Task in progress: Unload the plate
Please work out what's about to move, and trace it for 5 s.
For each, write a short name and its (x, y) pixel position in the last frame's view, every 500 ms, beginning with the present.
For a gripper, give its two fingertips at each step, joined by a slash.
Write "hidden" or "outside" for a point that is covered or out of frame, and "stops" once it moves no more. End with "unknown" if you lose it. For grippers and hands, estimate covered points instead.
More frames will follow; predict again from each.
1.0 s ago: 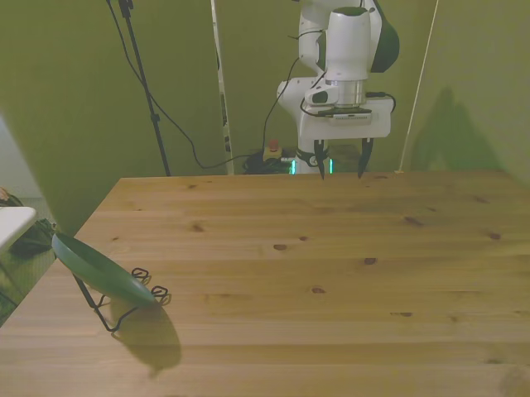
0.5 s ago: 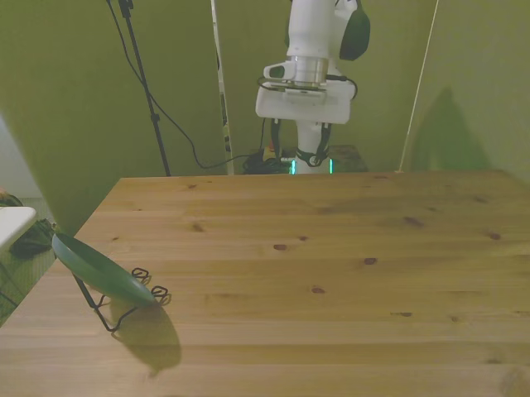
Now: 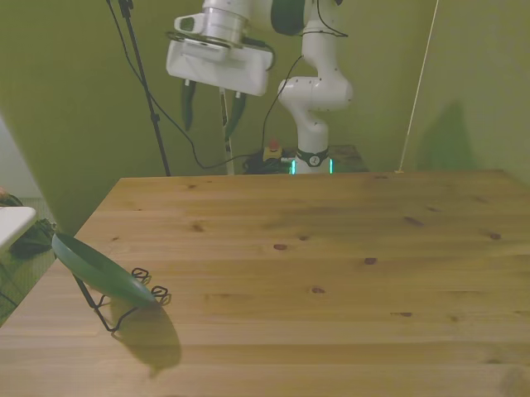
green plate: (104, 270) (104, 270) (104, 270) (104, 270) (104, 270) (104, 270) (104, 270) (104, 270) (98, 275) (119, 264) (161, 241)
gripper: (179, 127)/(215, 137) (113, 136)/(147, 148) (65, 148)/(101, 161) (45, 189)/(87, 202) (24, 211)/(70, 224) (25, 233)/(72, 246) (30, 236)/(82, 245) (29, 238)/(71, 244) (42, 245)/(59, 247) (47, 235)/(47, 235) (115, 213)/(115, 213)

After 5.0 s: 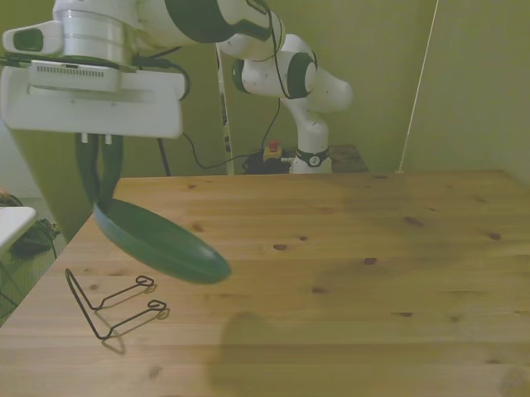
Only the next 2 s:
green plate: (161, 241) (243, 286) (234, 323) stops
gripper: (115, 213)/(115, 213) (189, 265)/(189, 265) (188, 300)/(188, 300) (187, 301)/(187, 301) (187, 266)/(202, 265)

